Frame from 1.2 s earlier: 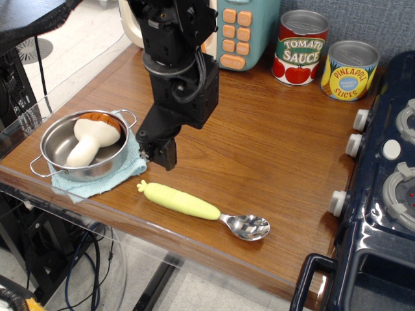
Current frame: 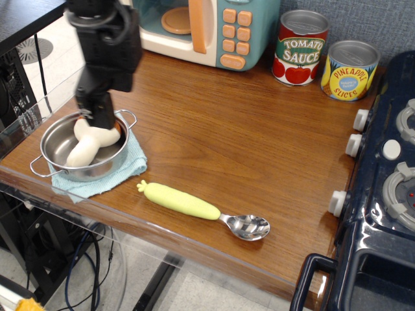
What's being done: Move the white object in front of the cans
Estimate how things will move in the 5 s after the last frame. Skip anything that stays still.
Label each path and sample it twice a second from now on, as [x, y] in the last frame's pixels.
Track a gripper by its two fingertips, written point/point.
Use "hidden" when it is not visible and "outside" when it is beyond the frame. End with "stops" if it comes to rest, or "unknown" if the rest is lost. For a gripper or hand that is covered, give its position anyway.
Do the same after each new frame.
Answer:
white toy mushroom with brown cap: [94, 137] [94, 137] [93, 138] [89, 139] [84, 138] [149, 112] [213, 86] [267, 84] [296, 96] [299, 104] [300, 108]
black robot gripper: [104, 128]/[121, 104] [87, 135]/[105, 111] [85, 145]/[99, 127] [86, 138]/[93, 127] [80, 130]/[88, 119] [146, 103]/[152, 92] [211, 76]/[217, 66] [266, 75]/[271, 65] [294, 88]/[300, 75] [294, 96]/[303, 79] [287, 92]/[297, 72]

